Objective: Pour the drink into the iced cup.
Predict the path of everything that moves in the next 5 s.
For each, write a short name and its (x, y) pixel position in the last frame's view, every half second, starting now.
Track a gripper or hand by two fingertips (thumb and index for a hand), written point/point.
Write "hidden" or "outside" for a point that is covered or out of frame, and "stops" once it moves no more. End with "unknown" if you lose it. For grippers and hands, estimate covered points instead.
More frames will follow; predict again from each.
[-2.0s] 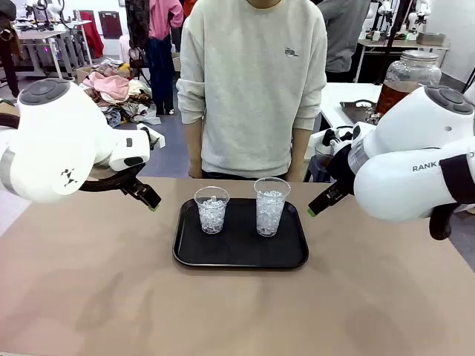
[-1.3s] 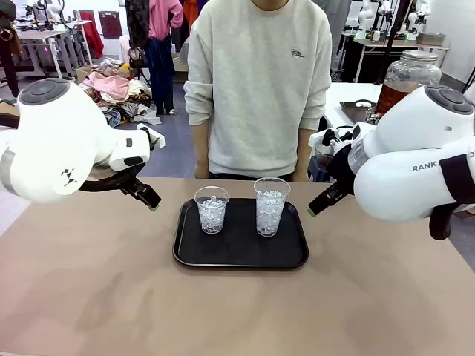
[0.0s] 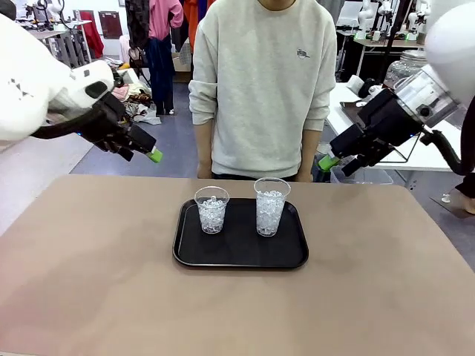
hand on the left: (211, 185)/(206, 191) (210, 185)/(205, 191) (209, 185)/(205, 191) (209, 185)/(204, 191) (209, 185)/(204, 191) (206, 185)/(201, 191) (199, 185)/(194, 190) (196, 179)/(192, 186) (197, 152)/(195, 167) (205, 161)/(203, 183) (210, 167)/(209, 190)
hand on the right: (297, 189)/(301, 195) (295, 189)/(300, 195) (295, 189)/(300, 195) (295, 189)/(300, 195) (294, 189)/(298, 195) (289, 187)/(294, 193) (283, 184)/(288, 190) (280, 184)/(284, 190) (279, 183)/(284, 189) (279, 177)/(283, 182) (281, 177)/(284, 182)
robot's left gripper: (158, 158)/(133, 156) (148, 157)/(125, 162) (149, 155)/(126, 160) (138, 127)/(121, 149) (132, 122)/(125, 154) (143, 127)/(137, 158) stops
robot's right gripper: (344, 175)/(322, 167) (348, 179)/(329, 165) (348, 179)/(328, 166) (345, 170)/(329, 142) (346, 170)/(337, 135) (338, 167)/(335, 131) stops

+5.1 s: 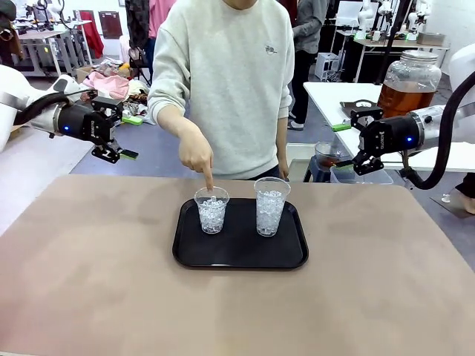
hand on the left: (211, 168)/(210, 190) (209, 163)/(207, 188) (210, 160)/(207, 186) (213, 159)/(209, 184) (215, 158)/(210, 183) (215, 157)/(210, 183) (214, 158)/(209, 184) (214, 159)/(209, 184) (214, 160)/(209, 185) (214, 163)/(209, 187) (211, 159)/(207, 177)
hand on the right: (281, 177)/(284, 182) (285, 180)/(289, 186) (290, 185)/(294, 190) (295, 187)/(299, 193) (297, 188)/(301, 194) stops
robot's left gripper: (141, 125)/(139, 156) (141, 125)/(139, 156) (142, 131)/(141, 156) (143, 150)/(144, 162) (143, 152)/(143, 163) (144, 158)/(148, 162) (154, 178)/(158, 168) (158, 182)/(162, 170) (158, 183)/(162, 170) (164, 196)/(169, 176) (173, 207)/(178, 185)

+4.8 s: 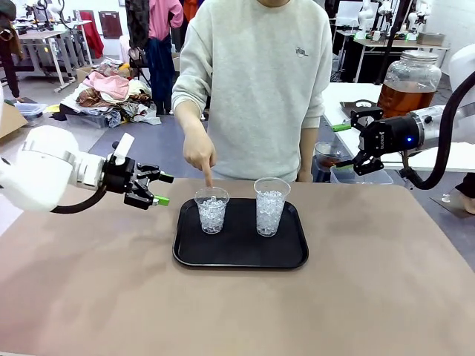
hand on the left: (214, 165)/(210, 188) (207, 149)/(203, 161) (203, 150)/(199, 156) (205, 171)/(201, 177) (207, 178)/(202, 183) stops
robot's left gripper: (170, 203)/(175, 182) (176, 210)/(181, 189) (176, 210)/(180, 189) (179, 214)/(185, 192) (186, 216)/(190, 195) (192, 215)/(195, 195) (192, 219)/(195, 199) (196, 219)/(199, 199) (199, 220)/(203, 200) (204, 223)/(208, 202) (209, 223)/(214, 203)

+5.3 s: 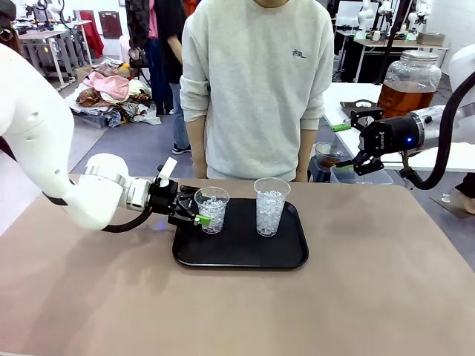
short clear plastic cup with ice: (212, 210) (213, 210) (214, 210) (215, 203) (218, 182) (222, 160) (221, 155) stops
hand on the left: (206, 180)/(202, 185) (206, 180)/(202, 185) (206, 180)/(201, 185) (205, 180)/(201, 185) (204, 179)/(200, 184) (204, 178)/(199, 183) (206, 177)/(202, 183) (221, 151)/(222, 158) (244, 111)/(233, 120) (244, 135)/(220, 140) (243, 141)/(218, 148)
hand on the right: (294, 188)/(298, 194) (294, 187)/(298, 193) (294, 187)/(298, 193) (294, 187)/(298, 193) (294, 187)/(298, 193) (293, 187)/(298, 193) (293, 187)/(297, 193) (292, 187)/(297, 193) (291, 186)/(295, 192) (287, 181)/(291, 187) (286, 180)/(290, 185)
robot's left gripper: (211, 223)/(216, 203) (214, 223)/(219, 203) (219, 222)/(223, 206) (222, 219)/(224, 207) (227, 191)/(228, 179) (232, 166)/(233, 154) stops

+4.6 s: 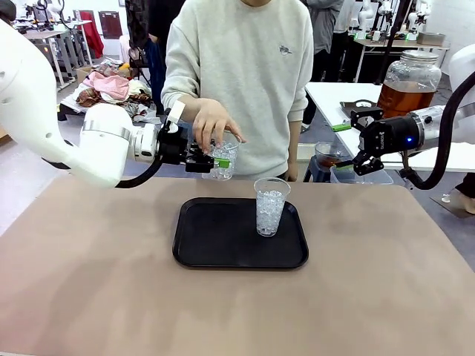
short clear plastic cup with ice: (221, 156) (222, 156) (222, 156) (223, 156) (221, 155) (221, 153) (219, 153) (220, 152) (219, 152) (227, 151) (257, 143)
hand on the left: (244, 141)/(219, 146) (242, 141)/(218, 149) (240, 140)/(217, 151) (240, 139)/(216, 151) (239, 137)/(215, 149) (240, 133)/(216, 147) (237, 134)/(213, 147) (237, 134)/(213, 146) (237, 134)/(213, 147) (244, 135)/(226, 146) (271, 131)/(261, 140)
hand on the right: (286, 180)/(290, 186) (286, 179)/(290, 185) (287, 180)/(291, 185) (292, 183)/(296, 188) (294, 184)/(299, 190) (295, 184)/(299, 190) (295, 183)/(300, 189) (296, 183)/(300, 189) (296, 183)/(301, 189) (295, 178)/(301, 184) (295, 155)/(300, 163)
robot's left gripper: (231, 165)/(232, 153) (231, 165)/(232, 153) (231, 165)/(232, 153) (231, 165)/(232, 153) (229, 166)/(231, 151) (217, 171)/(220, 153) (183, 188)/(187, 170) (155, 200)/(161, 178) stops

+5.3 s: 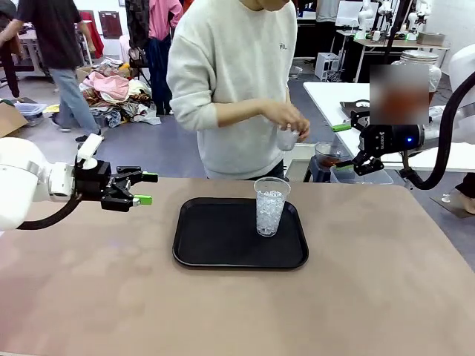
short clear plastic cup with ice: (289, 132) (325, 128) (347, 129) (357, 131) stops
hand on the left: (299, 122)/(294, 130) (337, 119)/(343, 118) (367, 106)/(376, 102) (372, 106)/(380, 101) (375, 104)/(382, 100) stops
hand on the right: (295, 128)/(299, 139) (320, 123)/(329, 124) (342, 122)/(354, 122) (353, 120)/(365, 122) stops

